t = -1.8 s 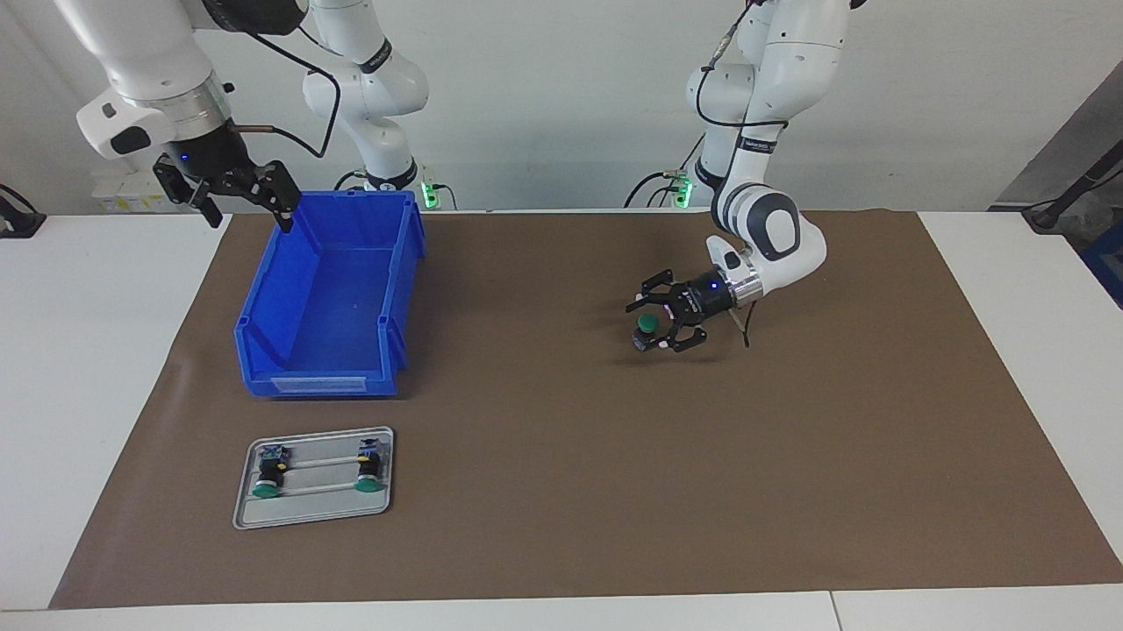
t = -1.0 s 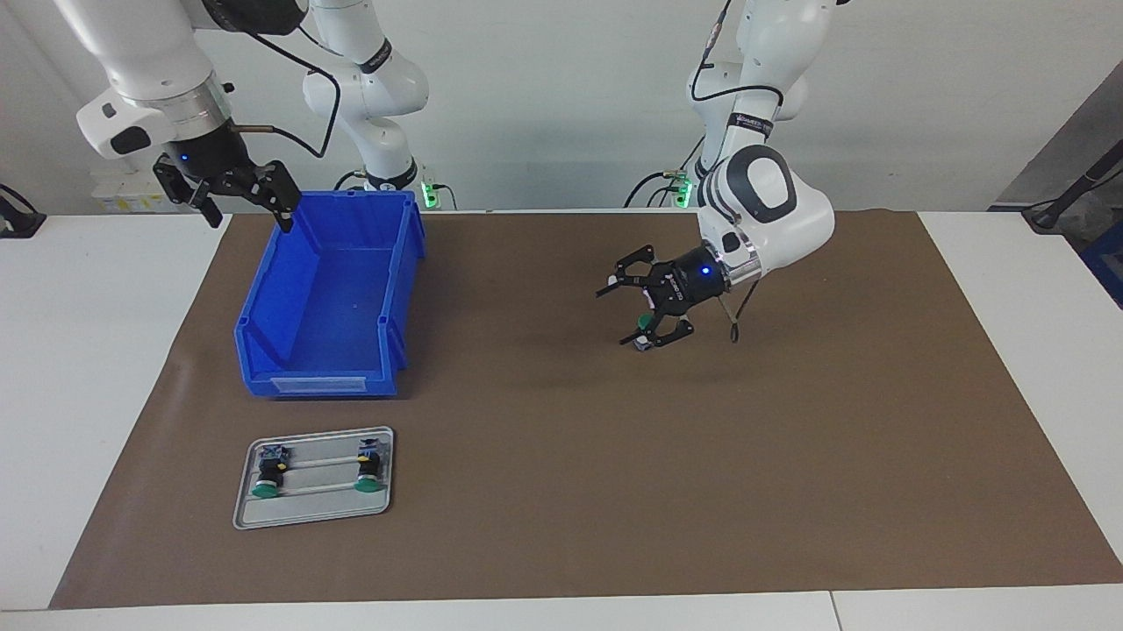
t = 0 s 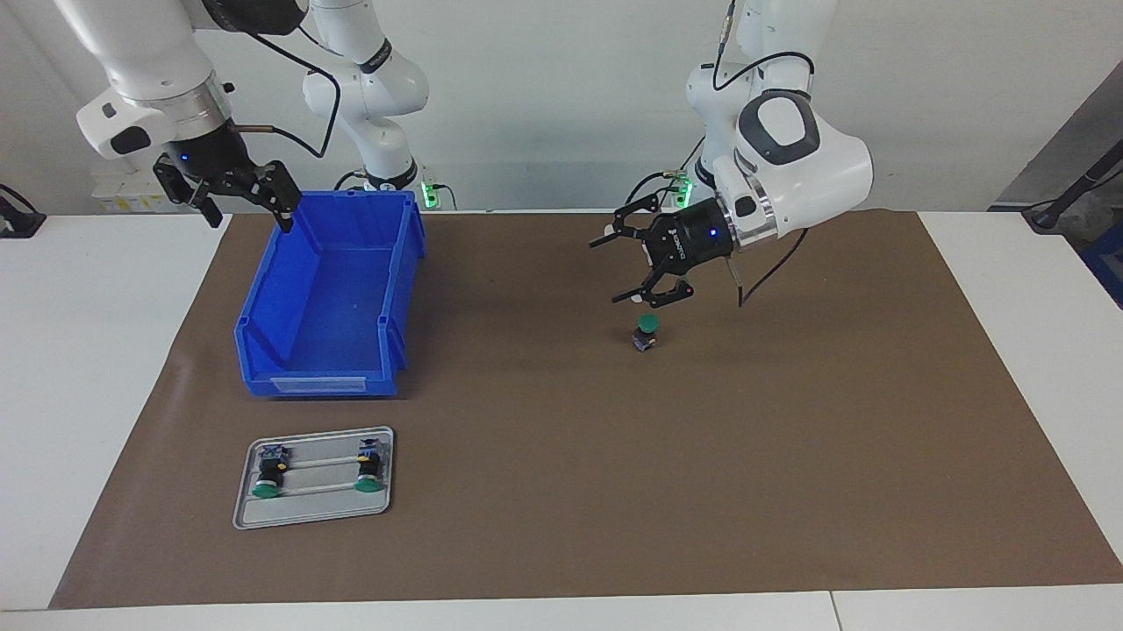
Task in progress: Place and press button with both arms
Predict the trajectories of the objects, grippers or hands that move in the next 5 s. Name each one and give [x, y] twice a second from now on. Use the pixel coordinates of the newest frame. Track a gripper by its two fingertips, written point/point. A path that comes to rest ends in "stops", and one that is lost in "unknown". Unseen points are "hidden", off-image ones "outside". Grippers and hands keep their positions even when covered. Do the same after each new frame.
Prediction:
robot's left gripper: [592, 249]/[613, 299] [612, 220]/[639, 267] [641, 235]/[679, 267] [635, 238]/[687, 260] [634, 250]/[658, 255] [649, 307]/[652, 308] [653, 313]/[653, 313] [652, 320]/[652, 320] stops

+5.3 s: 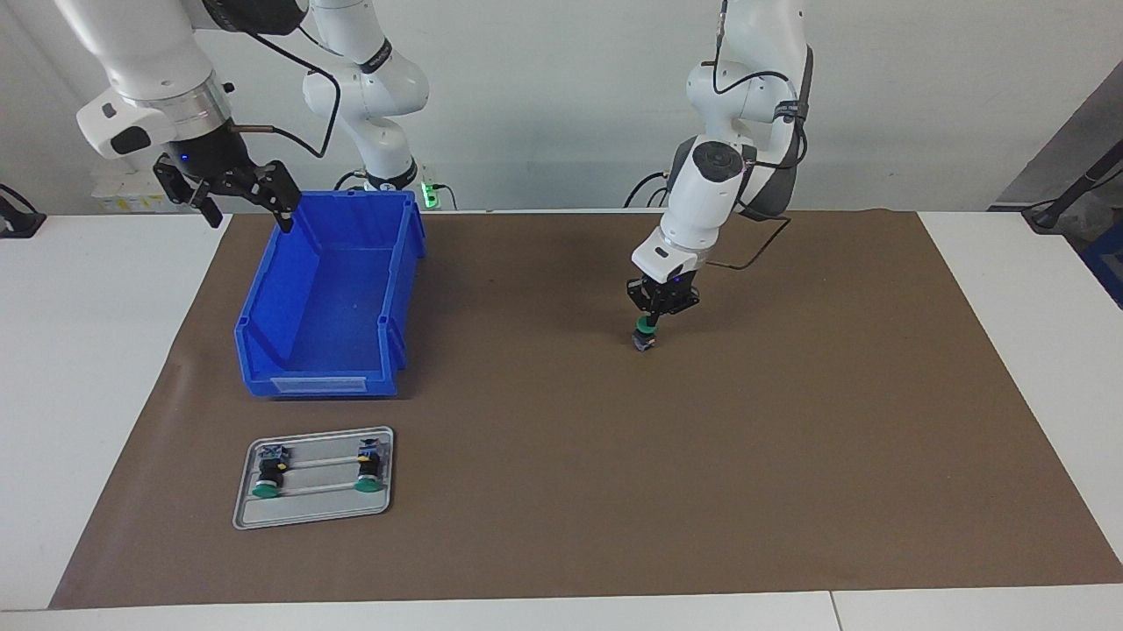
robot's left gripper: [649, 323]/[650, 323] [648, 322]/[649, 323] [703, 327]/[707, 328] [799, 328]/[803, 328] [826, 286]/[829, 286] [845, 255]/[849, 255] [866, 236]/[896, 237] [869, 232]/[930, 233] [871, 234]/[932, 235] [865, 243]/[930, 242] [859, 242]/[922, 242]
robot's right gripper: [220, 222]/[286, 227] [220, 222]/[286, 227] [220, 222]/[286, 227] [220, 222]/[286, 227] [224, 222]/[291, 227] [266, 227]/[331, 232] [428, 267]/[481, 281] [564, 307]/[608, 329] [623, 317]/[664, 338] stops

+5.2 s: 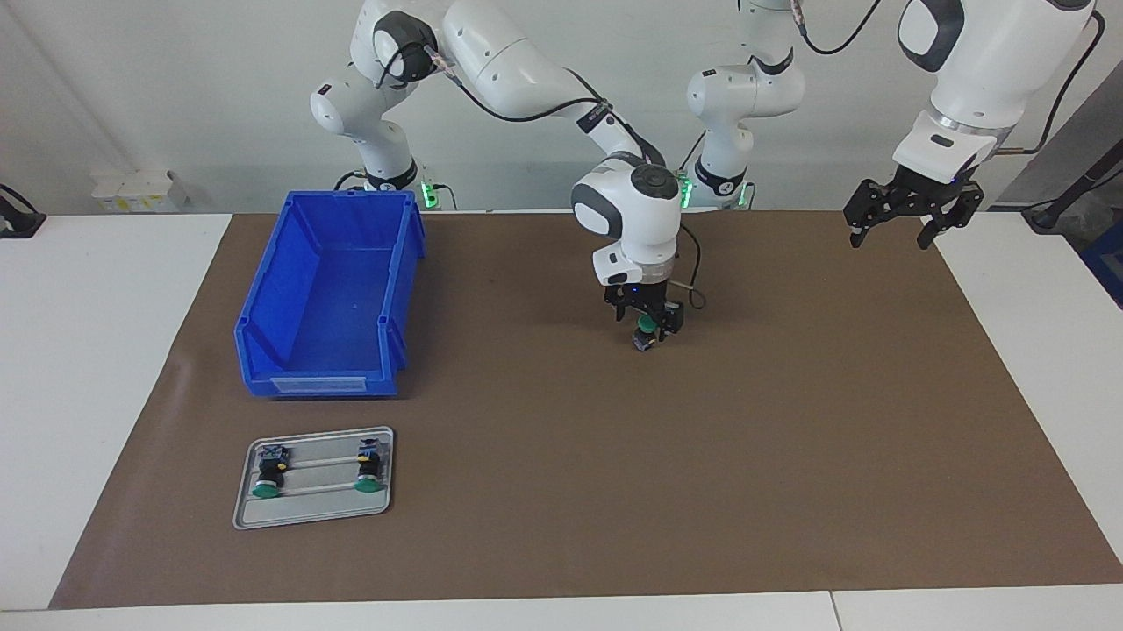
green push button: [646, 331] [640, 331] [621, 330] [548, 324] [413, 309] [322, 304] [309, 317] [328, 338] [346, 342] stops
robot's left gripper: [861, 241]/[925, 241] [865, 234]/[929, 234] [863, 253]/[926, 257] [855, 260]/[916, 263] [855, 251]/[917, 253] stops
robot's right gripper: [622, 322]/[660, 340] [631, 331]/[651, 340] [623, 338]/[643, 346] [540, 322]/[565, 328] [392, 308]/[419, 310] [307, 313]/[333, 310] [315, 327]/[339, 323] [324, 341]/[347, 339] [336, 343]/[369, 342] [300, 323]/[350, 322] [246, 278]/[304, 278]

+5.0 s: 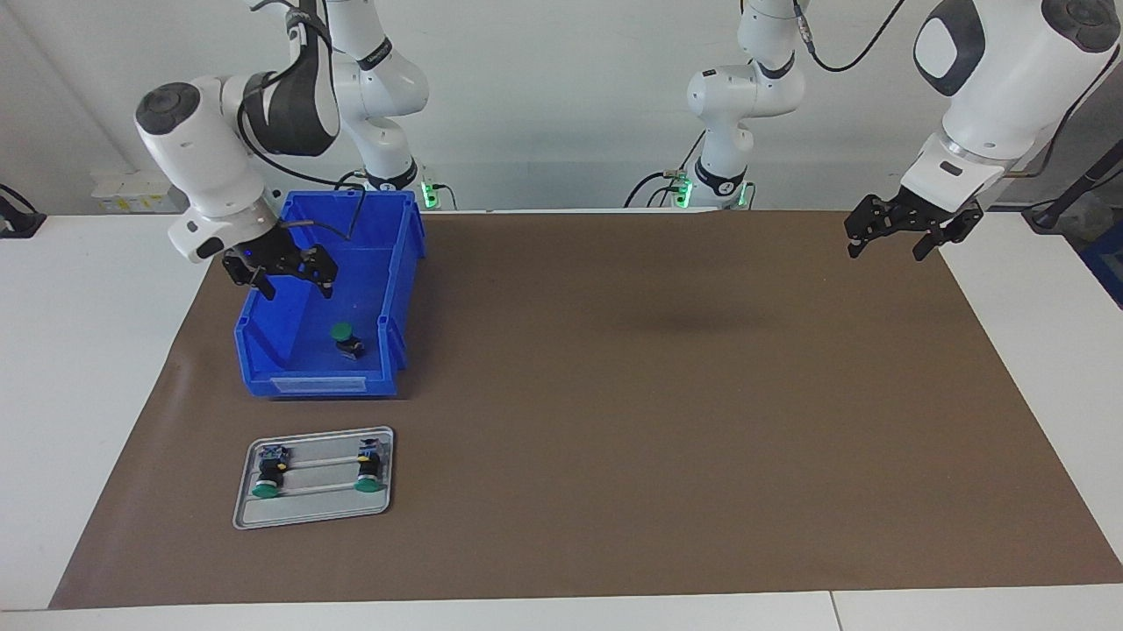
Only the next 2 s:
robot's right gripper: [245, 278]/[303, 277] [195, 225]/[261, 227] [198, 237]/[264, 241] [203, 228]/[268, 232] [211, 219]/[278, 223]

